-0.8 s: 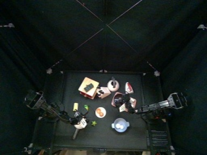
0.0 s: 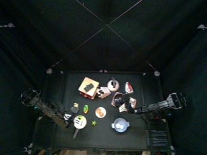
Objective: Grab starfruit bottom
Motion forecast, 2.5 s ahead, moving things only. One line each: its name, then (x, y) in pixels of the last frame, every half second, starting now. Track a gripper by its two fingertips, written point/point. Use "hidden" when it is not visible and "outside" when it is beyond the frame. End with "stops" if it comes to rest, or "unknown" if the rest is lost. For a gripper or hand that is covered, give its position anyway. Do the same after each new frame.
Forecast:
robot's left gripper: (75, 117)/(81, 120) (76, 120)/(83, 123) (78, 119)/(85, 121) stops

